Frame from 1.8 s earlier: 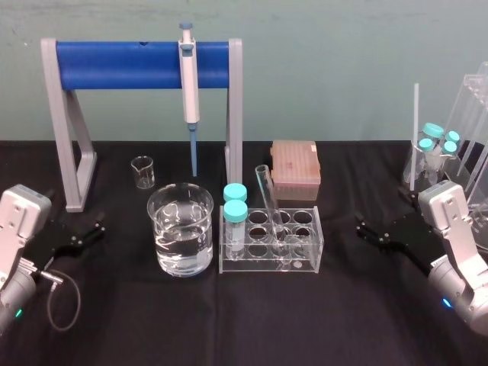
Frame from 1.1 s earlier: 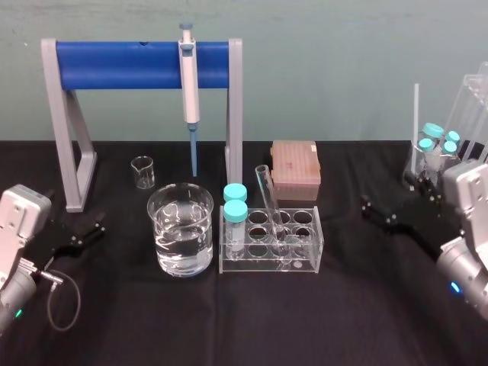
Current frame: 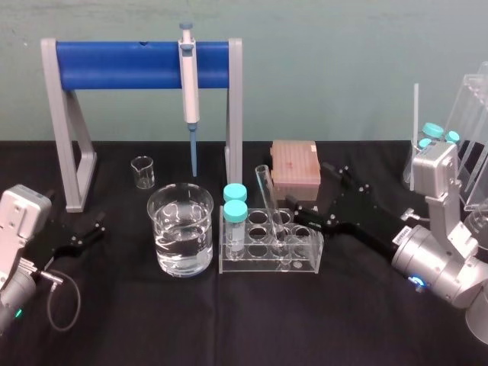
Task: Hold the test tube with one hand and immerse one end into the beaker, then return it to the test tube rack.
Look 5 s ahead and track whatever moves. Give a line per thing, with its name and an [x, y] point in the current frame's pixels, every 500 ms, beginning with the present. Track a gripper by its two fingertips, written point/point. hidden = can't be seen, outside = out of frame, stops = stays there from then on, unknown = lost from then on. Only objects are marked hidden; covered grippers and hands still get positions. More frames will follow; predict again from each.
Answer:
glass test tube: [273, 215] [273, 215] [273, 215] [273, 215] [273, 215] [273, 215] [275, 214] [276, 213] [277, 212] [280, 207] [285, 200]
robot's right gripper: [284, 195]/[319, 167] [266, 203]/[298, 174] [253, 204]/[283, 175] [249, 210]/[278, 181] [247, 208]/[277, 179] [248, 207]/[278, 178] [252, 202]/[272, 182] [260, 196]/[268, 189] [261, 196]/[268, 189] [264, 189]/[272, 182] [272, 182]/[280, 176]

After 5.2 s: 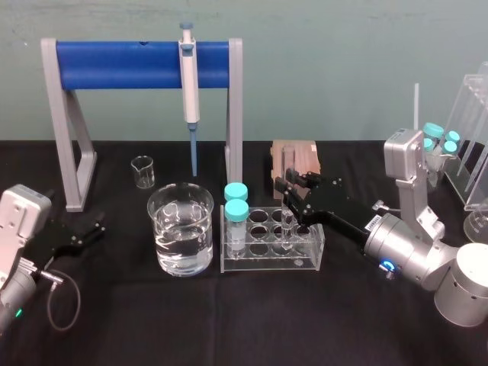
glass test tube: [287, 197] [289, 163] [305, 131] [309, 133] [308, 136] [306, 139] [276, 116] [198, 118] [185, 149] [179, 169] [177, 181]
robot's right gripper: [275, 179]/[282, 174] [278, 143]/[286, 137] [296, 110]/[305, 104] [300, 111]/[309, 106] [299, 115]/[308, 110] [297, 117]/[305, 113] [267, 95]/[276, 89] [185, 98]/[193, 90] [170, 131]/[178, 124] [165, 151]/[172, 145] [161, 163]/[168, 156]

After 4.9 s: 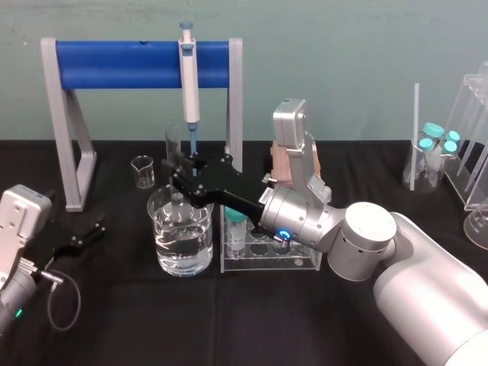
robot's right gripper: [161, 162]/[168, 155] [163, 166]/[170, 160] [165, 170]/[172, 163] stops

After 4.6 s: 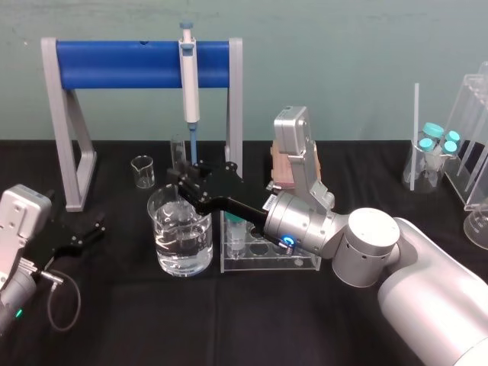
glass test tube: [181, 188] [182, 188] [182, 188] [182, 188] [181, 162] [227, 156] [272, 150] [308, 152] [299, 172] [291, 179] [286, 183]
robot's right gripper: [167, 171]/[174, 164] [167, 171]/[174, 165] [167, 171]/[174, 165] [167, 171]/[174, 165] [166, 142]/[173, 135] [207, 74]/[216, 66] [288, 88]/[298, 82] [298, 131]/[307, 126] [290, 152]/[298, 147] [281, 159]/[289, 154] [276, 161]/[284, 156]

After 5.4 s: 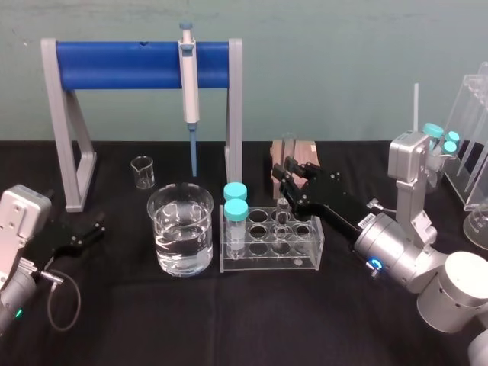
glass test tube: [285, 186] [284, 191] [282, 196] [281, 200] [281, 203] [281, 205] [282, 209] [280, 209] [279, 210] stops
robot's right gripper: [274, 165]/[282, 160] [274, 170]/[282, 165] [270, 176]/[278, 171] [270, 179]/[278, 174] [270, 183]/[278, 178] [269, 185]/[277, 180] [270, 189]/[278, 184] [269, 189]/[277, 184] [265, 190]/[279, 181] [257, 195]/[286, 176] [270, 167]/[305, 144]

